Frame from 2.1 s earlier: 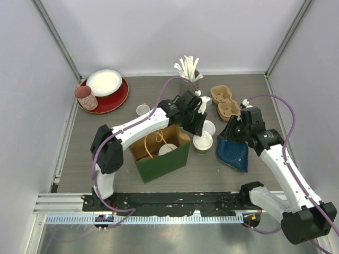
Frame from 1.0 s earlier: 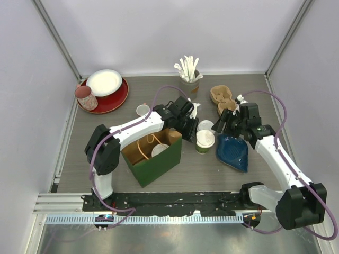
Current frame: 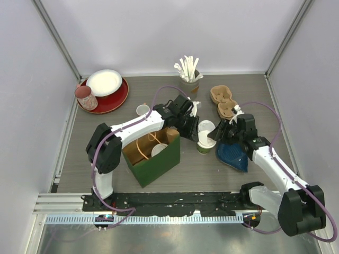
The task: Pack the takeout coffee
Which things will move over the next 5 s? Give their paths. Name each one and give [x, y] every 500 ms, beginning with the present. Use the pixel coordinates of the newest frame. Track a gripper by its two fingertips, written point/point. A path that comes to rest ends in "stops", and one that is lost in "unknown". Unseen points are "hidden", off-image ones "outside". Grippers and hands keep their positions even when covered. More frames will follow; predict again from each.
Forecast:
robot's left gripper: [195, 140]/[198, 140] [197, 141]/[199, 141] [199, 143]/[200, 143] [199, 141]/[200, 141] [197, 138]/[200, 139] [197, 129]/[204, 131] [189, 114]/[197, 119] [159, 102]/[168, 108] [155, 102]/[164, 107] stops
robot's right gripper: [208, 136]/[215, 138] [210, 137]/[216, 139] [211, 137]/[216, 139] [211, 137]/[218, 139] [212, 136]/[220, 139] [214, 131]/[223, 128] [213, 145]/[213, 138] [215, 150]/[214, 144] [215, 149]/[214, 143] [214, 149]/[213, 144] [214, 147]/[214, 146]

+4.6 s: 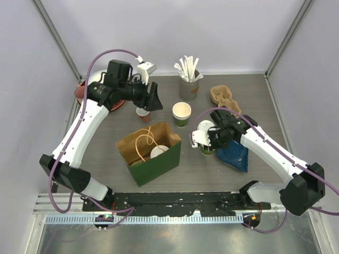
green coffee cup with white lid: [208, 143] [208, 144] [208, 144] [208, 143] [206, 139] [199, 129] [194, 117] [185, 111] [172, 114] [161, 119] [151, 127]
robot's left gripper: [154, 102]/[163, 107] [154, 102]/[162, 106] [151, 101]/[159, 105] [149, 100]/[157, 104] [144, 101]/[153, 105] [131, 109]/[141, 115] [115, 116]/[128, 127] [122, 128]/[131, 137] [123, 126]/[132, 135] [127, 138]/[128, 139] [131, 140]/[131, 140]
robot's right gripper: [214, 148]/[213, 145] [214, 147]/[214, 146] [215, 148]/[214, 147] [215, 147]/[215, 146] [214, 141]/[214, 141] [209, 130]/[209, 129] [205, 118]/[205, 117] [194, 115]/[194, 114] [175, 122]/[175, 122] [169, 126]/[168, 126] [157, 133]/[157, 133]

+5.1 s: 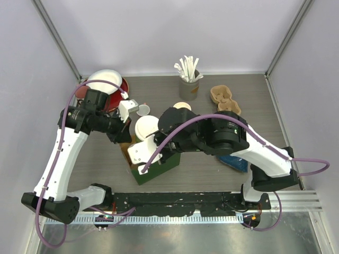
green coffee cup with white lid: [148, 131] [143, 140] [141, 148] [142, 154] [142, 159] [141, 159] hidden hidden hidden hidden [142, 162]
robot's right gripper: [154, 138]/[153, 138] [147, 148]/[147, 147] [146, 153]/[146, 152] [148, 155]/[148, 155] [149, 162]/[148, 161] [147, 163]/[147, 163] [147, 164]/[147, 164] [147, 165]/[146, 165] [148, 168]/[145, 163] [151, 166]/[145, 158] [153, 163]/[147, 153]

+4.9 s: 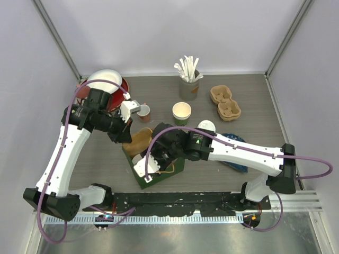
robot's left gripper: [132, 141]/[132, 141] [131, 140]/[131, 140] [131, 140]/[131, 140] [131, 140]/[131, 140] [132, 141]/[132, 141] [132, 141]/[132, 141] [132, 140]/[133, 140] [132, 140]/[133, 140] [130, 134]/[135, 142] [120, 120]/[132, 132] [113, 115]/[127, 125]
robot's right gripper: [153, 163]/[147, 153] [158, 161]/[149, 147] [159, 157]/[151, 140] [164, 151]/[159, 132] [160, 152]/[156, 133] [161, 139]/[159, 121] [165, 131]/[163, 113] [168, 116]/[175, 97] [193, 76]/[213, 68] [190, 84]/[200, 81] [186, 84]/[193, 82]

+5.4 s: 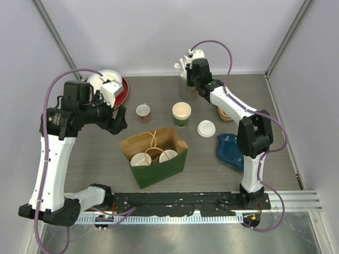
white wrapped straw: [190, 73] [190, 73] [190, 72] [190, 70] [191, 71] [179, 92] [163, 121] [148, 140] [141, 148] [148, 153] [151, 156]
robot's right gripper: [189, 78]/[192, 77] [190, 78]/[194, 77] [192, 79]/[192, 79] [198, 69]/[199, 69] [202, 64]/[202, 64] [210, 86]/[210, 86] [171, 122]/[171, 121] [158, 126]/[158, 126] [143, 137]/[143, 137] [135, 144]/[137, 129] [170, 84]/[183, 73]

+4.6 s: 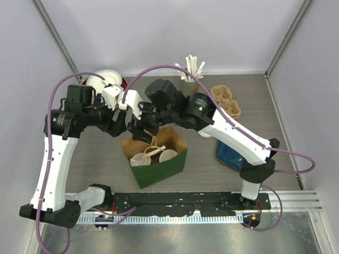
robot's right gripper: [133, 138]/[137, 122] [186, 74]/[200, 68] [184, 83]/[187, 81] [183, 80]/[188, 77] [180, 81]/[185, 78] [181, 79]/[183, 78] [178, 77]/[182, 75] [177, 76]/[180, 74] [180, 76]/[181, 75] [185, 70]/[185, 70] [193, 57]/[193, 57]

